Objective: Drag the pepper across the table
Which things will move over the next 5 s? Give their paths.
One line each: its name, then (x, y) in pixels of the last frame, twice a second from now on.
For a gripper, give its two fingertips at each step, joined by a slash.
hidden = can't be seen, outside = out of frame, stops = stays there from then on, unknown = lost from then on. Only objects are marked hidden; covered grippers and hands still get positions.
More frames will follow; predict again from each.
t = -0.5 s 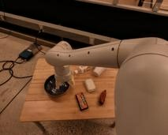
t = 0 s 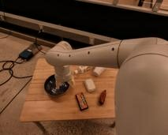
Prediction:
robot's right gripper: (60, 90)/(76, 88) (60, 90)/(76, 88) (60, 90)/(76, 88) (60, 90)/(76, 88) (60, 90)/(76, 88) (67, 88)/(83, 86) (79, 86)/(94, 86) (87, 87)/(102, 89) (92, 90)/(106, 93) (94, 91)/(108, 95) (98, 92)/(111, 96)

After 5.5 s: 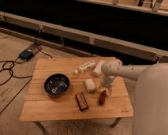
dark red pepper: (102, 98) (102, 98) (103, 97) (103, 95) (104, 94) (105, 93) (105, 91) (106, 88) (108, 87) (108, 86) (108, 85)
robot's right gripper: (98, 92)/(112, 96) (98, 93)/(111, 96) (102, 94)/(106, 95) (103, 93)/(104, 93) (104, 91)/(105, 91) (106, 89)/(107, 90) (106, 88)/(107, 88) (107, 86)/(108, 86) (109, 83)/(110, 83) stops

